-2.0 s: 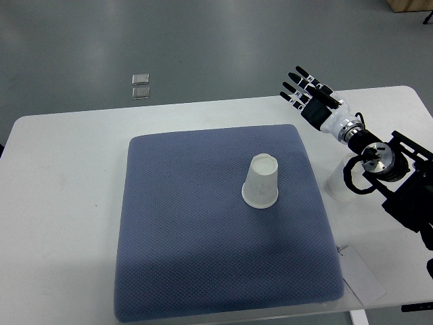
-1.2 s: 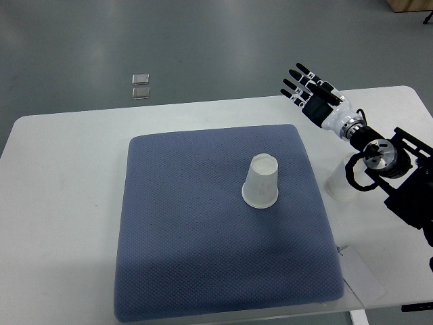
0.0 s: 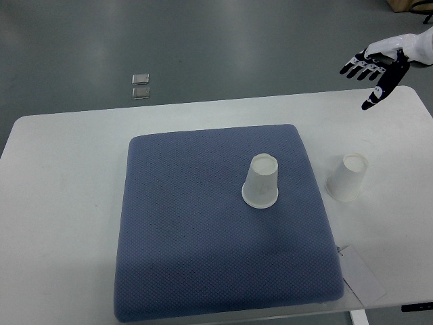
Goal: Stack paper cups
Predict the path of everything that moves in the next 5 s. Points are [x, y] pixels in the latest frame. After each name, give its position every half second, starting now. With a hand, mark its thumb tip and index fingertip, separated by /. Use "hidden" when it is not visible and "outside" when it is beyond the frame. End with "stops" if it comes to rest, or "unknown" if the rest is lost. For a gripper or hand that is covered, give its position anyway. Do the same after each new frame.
white paper cup: [346, 178] [346, 178] [346, 178] [346, 178] [346, 178] [346, 178] [346, 178] [347, 176] [350, 162] [360, 106] [373, 76]
five-fingered robot hand: [363, 108]/[340, 72] [361, 116]/[323, 89] [368, 134]/[330, 108] [362, 157]/[330, 130] [362, 171]/[333, 144] [365, 178]/[337, 150] [364, 181]/[340, 157] [362, 176]/[342, 158] [365, 162]/[346, 144] [380, 105]/[353, 87] [397, 72]/[366, 56]

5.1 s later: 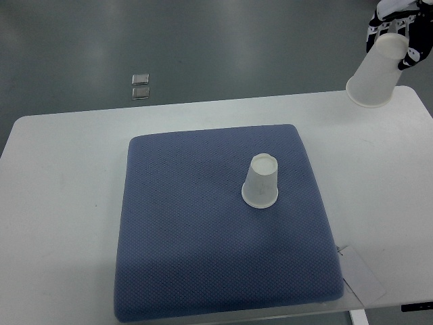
white paper cup: [376, 72] [342, 68] [300, 78] [251, 109] [245, 130] [250, 137] [258, 137] [259, 141] [260, 144] [263, 150] [263, 169]
five-fingered robot hand: [401, 68]/[368, 51] [367, 64]/[333, 48] [323, 72]/[288, 58] [274, 102]/[238, 87] [264, 123]/[231, 110] [267, 130]/[236, 118] [274, 131]/[244, 119] [275, 135]/[246, 123] [276, 138]/[247, 125] [278, 140]/[248, 127] [279, 141]/[250, 127]

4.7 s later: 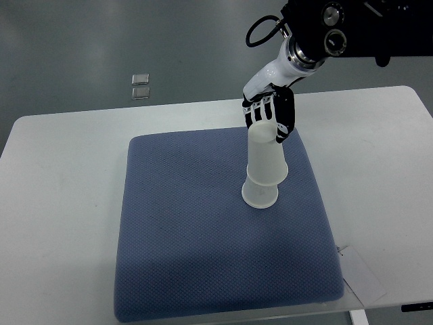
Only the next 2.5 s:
white paper cup: [266, 155] [261, 178] stops
five-fingered robot hand: [279, 142]/[250, 127] [279, 140]/[250, 127] [262, 119]/[240, 96] [279, 106]/[261, 85] [296, 93]/[283, 73] [309, 83]/[300, 64]

